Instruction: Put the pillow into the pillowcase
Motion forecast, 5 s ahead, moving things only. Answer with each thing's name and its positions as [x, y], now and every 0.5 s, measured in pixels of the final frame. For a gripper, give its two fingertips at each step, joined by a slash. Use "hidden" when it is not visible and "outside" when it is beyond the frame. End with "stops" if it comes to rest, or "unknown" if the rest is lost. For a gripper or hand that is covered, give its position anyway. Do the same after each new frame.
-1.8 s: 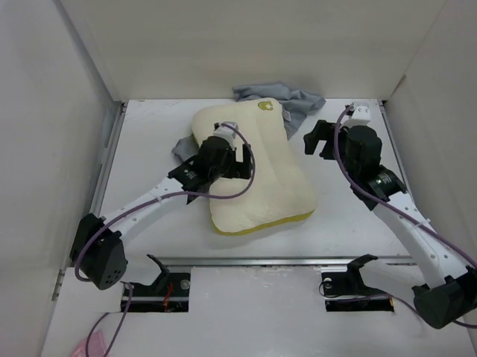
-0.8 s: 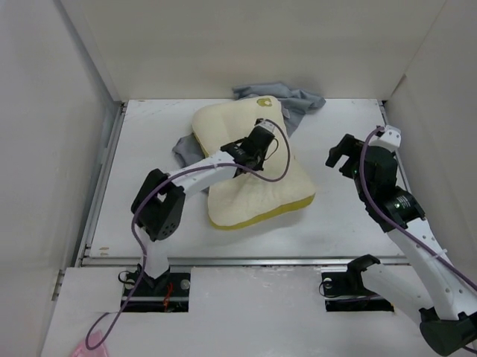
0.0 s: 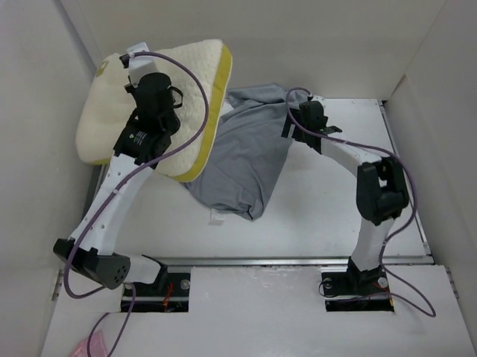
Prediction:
cream pillow with yellow side band: [154, 111] [160, 140] [167, 152] [175, 163] [177, 167] stops
grey fabric pillowcase: [247, 149] [247, 149] [273, 161] [298, 174] [306, 177] stops
robot's left gripper: [148, 85]/[149, 85] [150, 115]/[151, 114] [165, 123]/[166, 122] [158, 127]/[185, 119] [171, 147]/[198, 139] [170, 159]/[196, 149] [172, 156]/[198, 147] [170, 157]/[196, 148] [169, 158]/[195, 149] [167, 161]/[193, 152] [167, 162]/[193, 153]
robot's right gripper: [287, 132]/[308, 136] [282, 140]/[285, 140] [326, 158]/[326, 158] [316, 165]/[341, 173] [238, 206]/[254, 194] [239, 190]/[239, 190] [248, 172]/[252, 171] [231, 203]/[235, 199] [233, 197]/[236, 194] [229, 203]/[235, 199] [238, 193]/[238, 193]

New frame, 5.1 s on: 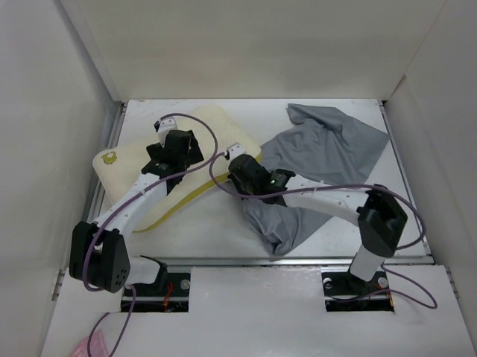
grey fabric pillowcase: [308, 174] [320, 165] [326, 161] [323, 157] [296, 136] [284, 133] [283, 132] [285, 130] [303, 88] [299, 102] [300, 95]
robot's left gripper: [168, 162]/[194, 153] [192, 158]/[219, 158] [247, 162]/[270, 171] [269, 108]/[270, 108] [224, 88]/[224, 88] [202, 101]/[203, 101] [204, 102]/[204, 101] [202, 93]/[203, 93] [219, 35]/[220, 35] [215, 47]/[216, 47] [239, 64]/[240, 64]
robot's right gripper: [240, 187]/[240, 187] [282, 161]/[282, 161] [295, 144]/[295, 144] [302, 143]/[302, 143] [237, 158]/[240, 156] [265, 158]/[285, 151] [271, 168]/[286, 167] [281, 154]/[281, 154] [391, 30]/[391, 30] [380, 96]/[380, 96] [356, 65]/[356, 65]

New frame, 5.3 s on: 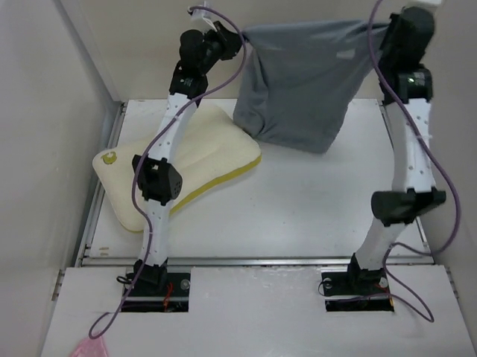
cream pillow with yellow side band: [177, 167] [177, 167] [177, 167] [177, 167] [177, 167] [177, 167] [185, 174] [197, 184] [207, 192] [203, 180] [197, 162]
grey fabric pillowcase: [304, 82] [317, 99] [307, 147] [307, 150] [307, 152] [308, 152] [310, 152] [314, 150] [317, 149] [319, 146] [322, 134]
robot's left gripper: [241, 35]/[242, 35] [237, 71]/[238, 71] [214, 136]/[228, 134] [189, 130]/[214, 124] [190, 134]/[215, 130] [211, 138]/[235, 137] [222, 138]/[223, 138] [212, 132]/[213, 132] [252, 188]/[254, 189] [247, 144]/[248, 144] [241, 132]/[242, 132]
robot's right gripper: [406, 29]/[406, 29] [348, 125]/[348, 125] [276, 200]/[293, 193] [263, 170]/[285, 159] [284, 162]/[290, 159] [293, 148]/[293, 148] [310, 142]/[310, 142] [299, 138]/[299, 138] [291, 129]/[291, 129] [282, 153]/[282, 153] [274, 157]/[274, 157]

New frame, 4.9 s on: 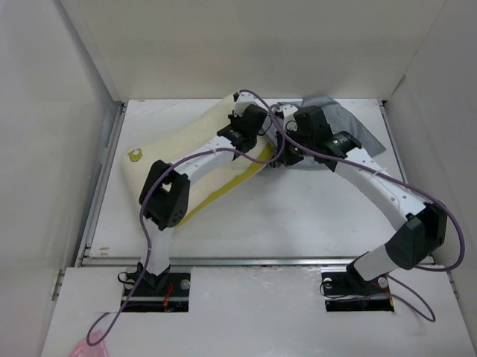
cream pillow with yellow side band: [196, 161] [196, 165] [194, 169] [194, 170] [196, 169] [199, 171] [198, 169] [196, 172] [196, 172] [201, 166] [204, 162]
grey fabric pillowcase: [322, 134] [320, 136] [318, 140] [317, 140] [318, 139] [318, 137] [314, 136] [310, 137] [312, 133] stops
robot's left gripper: [240, 129]/[241, 129] [233, 139]/[248, 138] [194, 133]/[220, 128] [226, 120]/[246, 125] [240, 125]/[241, 125] [255, 134]/[256, 134] [233, 114]/[234, 114] [234, 121]/[238, 121] [218, 127]/[243, 130] [249, 155]/[250, 155] [257, 135]/[259, 135]
robot's right gripper: [275, 159]/[275, 159] [262, 154]/[264, 154] [256, 159]/[276, 150] [264, 106]/[284, 102] [264, 132]/[264, 132] [252, 102]/[252, 102] [246, 143]/[252, 142] [264, 140]/[282, 136] [282, 173]/[296, 171] [285, 174]/[285, 174] [274, 153]/[274, 153]

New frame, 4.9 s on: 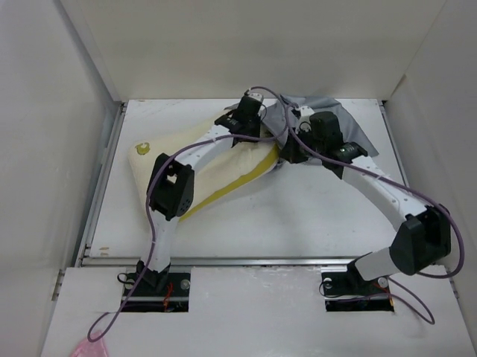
cream pillow with yellow side band: [204, 162] [205, 161] [192, 165] [192, 165] [194, 164] [201, 164] [208, 165] [210, 165] [211, 163] [220, 158] [233, 151]
grey fabric pillowcase: [314, 131] [318, 135] [310, 138] [307, 138] [305, 138] [306, 139] [309, 142] [309, 143] [307, 142] [317, 138] [333, 133]
robot's left gripper: [255, 137]/[257, 137] [260, 140]/[262, 140] [231, 152]/[255, 149] [196, 152]/[221, 145] [213, 158]/[214, 158] [228, 155]/[229, 155] [228, 157]/[232, 156] [211, 164]/[238, 165] [225, 188]/[231, 190] [242, 170]/[244, 171] [255, 155]/[258, 156]
robot's right gripper: [278, 155]/[278, 155] [249, 175]/[249, 175] [237, 187]/[245, 180] [254, 161]/[270, 153] [247, 142]/[251, 140] [228, 133]/[228, 133] [230, 153]/[244, 147] [260, 142]/[281, 132] [271, 182]/[291, 174] [284, 196]/[296, 192] [287, 174]/[301, 172]

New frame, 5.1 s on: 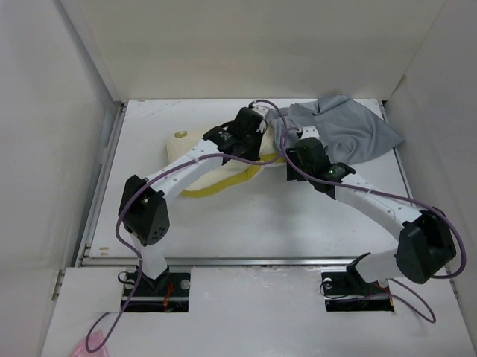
cream pillow with yellow side band: [235, 150] [240, 147] [249, 142] [251, 150] [252, 154] [253, 153] [254, 151] [252, 154] [250, 155] stops
grey fabric pillowcase: [335, 132] [338, 134] [343, 147] [343, 161] [341, 165] [339, 165] [337, 165] [338, 165] [329, 159] [317, 151] [309, 146]
robot's left gripper: [255, 154]/[258, 155] [260, 150]/[263, 150] [258, 144]/[260, 144] [241, 162]/[266, 169] [235, 116]/[261, 120] [243, 123]/[261, 136] [255, 130]/[256, 131] [252, 129]/[253, 130] [259, 119]/[260, 119] [254, 119]/[255, 119] [249, 133]/[251, 133]
robot's right gripper: [288, 170]/[303, 169] [293, 162]/[293, 162] [252, 173]/[252, 173] [259, 195]/[276, 178] [279, 145]/[305, 142] [293, 137]/[317, 137] [290, 128]/[310, 129] [304, 134]/[304, 134] [281, 113]/[281, 113] [247, 109]/[247, 109] [242, 123]/[249, 120]

